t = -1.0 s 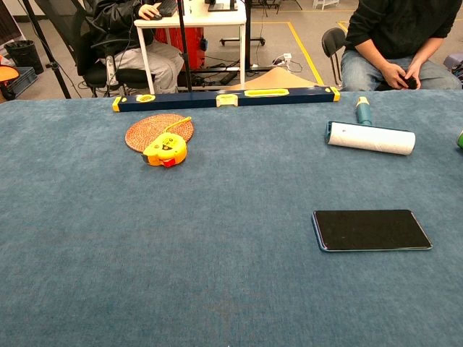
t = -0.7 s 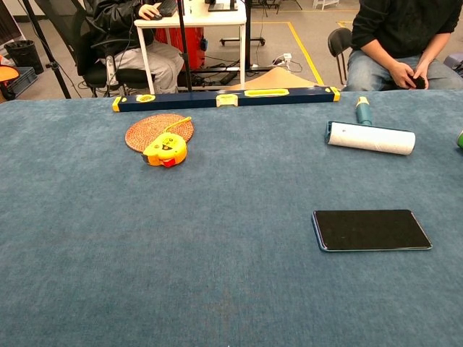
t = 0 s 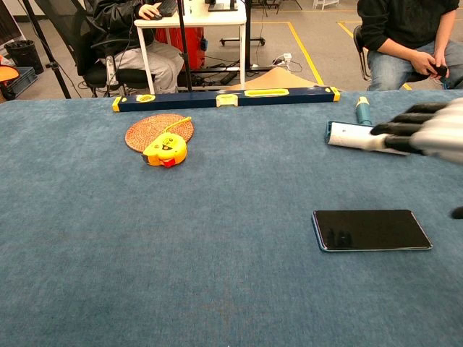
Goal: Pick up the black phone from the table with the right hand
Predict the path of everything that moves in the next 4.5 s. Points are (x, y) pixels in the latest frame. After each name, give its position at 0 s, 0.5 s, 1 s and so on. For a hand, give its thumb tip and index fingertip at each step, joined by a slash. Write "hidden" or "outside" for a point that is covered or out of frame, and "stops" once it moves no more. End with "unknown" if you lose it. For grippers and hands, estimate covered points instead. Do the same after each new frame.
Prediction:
black phone with light blue back: (371, 231) (371, 231) (371, 231) (375, 233) (362, 229) (336, 194) (333, 148) (339, 143) (329, 162) (334, 188)
white and black robot hand: (453, 214)/(364, 145) (360, 240)/(272, 194) (374, 252)/(296, 202) (385, 255)/(318, 210) (374, 252)/(315, 208) (342, 216)/(305, 157) (333, 165)/(325, 99) (340, 147)/(348, 103) (334, 158)/(344, 126) (353, 154)/(359, 124)
human hand on the left: (435, 62)/(436, 74) (437, 61)/(438, 71) (446, 64)/(443, 74) outside outside outside outside outside outside (454, 67)/(450, 76)
human hand on the right: (438, 66)/(446, 76) (458, 57)/(462, 61) outside outside outside outside outside outside outside outside

